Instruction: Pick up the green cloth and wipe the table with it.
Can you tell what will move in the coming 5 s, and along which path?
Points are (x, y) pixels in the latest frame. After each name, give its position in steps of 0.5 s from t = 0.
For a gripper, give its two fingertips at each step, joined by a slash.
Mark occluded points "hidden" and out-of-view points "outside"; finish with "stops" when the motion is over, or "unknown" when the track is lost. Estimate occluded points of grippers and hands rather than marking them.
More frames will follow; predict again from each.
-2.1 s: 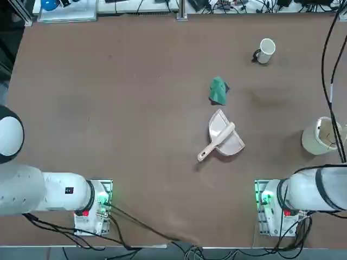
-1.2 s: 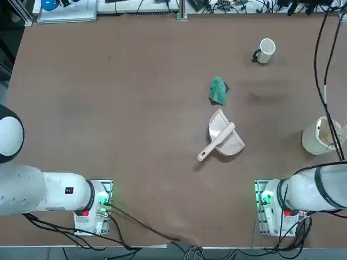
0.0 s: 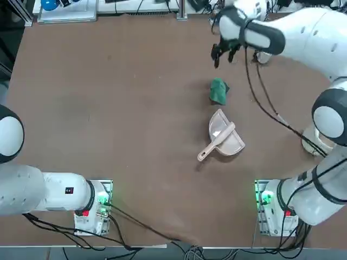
green cloth: (219, 91) (219, 91) (219, 91) (219, 92) (218, 93) (219, 89) (235, 67) (257, 60) (264, 70) (264, 81) (263, 91)
right gripper: (216, 68)/(230, 63) (216, 81)/(229, 77) (215, 91)/(227, 87) (214, 94)/(224, 90) (215, 95)/(221, 93) (217, 88)/(220, 86) (234, 61)/(237, 60) (258, 55)/(260, 54) (265, 65)/(268, 64) (266, 77)/(268, 76) (265, 88)/(267, 87)

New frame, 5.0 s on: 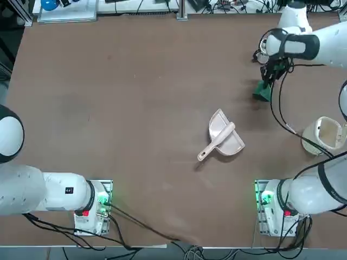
green cloth: (263, 91) (259, 93) (252, 94) (245, 92) (256, 93) (260, 95) (265, 98) (255, 99) (241, 97) (248, 97) (262, 96)
right gripper: (265, 88)/(267, 87) (257, 90)/(260, 89) (250, 90)/(253, 89) (243, 89)/(246, 88) (261, 92)/(264, 91) (263, 93)/(265, 92) (264, 94)/(266, 94) (249, 95)/(252, 95) (236, 93)/(239, 92) (247, 92)/(250, 92) (264, 94)/(267, 94)

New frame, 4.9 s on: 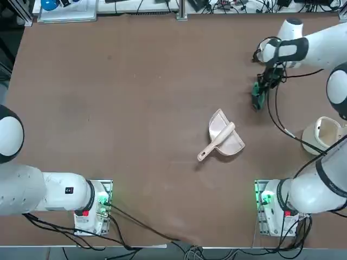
green cloth: (259, 95) (271, 97) (271, 95) (256, 93) (244, 88) (235, 83) (228, 74) (221, 75) (214, 81) (210, 84) (209, 86)
right gripper: (260, 94)/(263, 93) (277, 95)/(279, 95) (274, 94)/(277, 93) (257, 92)/(260, 92) (245, 86)/(248, 85) (235, 78)/(238, 77) (228, 68)/(231, 67) (220, 70)/(223, 69) (212, 76)/(216, 76) (208, 77)/(216, 78) (212, 62)/(224, 65)

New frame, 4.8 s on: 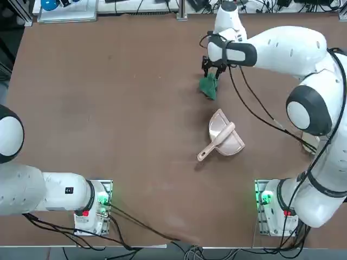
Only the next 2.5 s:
right gripper: (205, 77)/(216, 79) (218, 48)/(232, 52) (237, 23)/(254, 28) outside outside outside

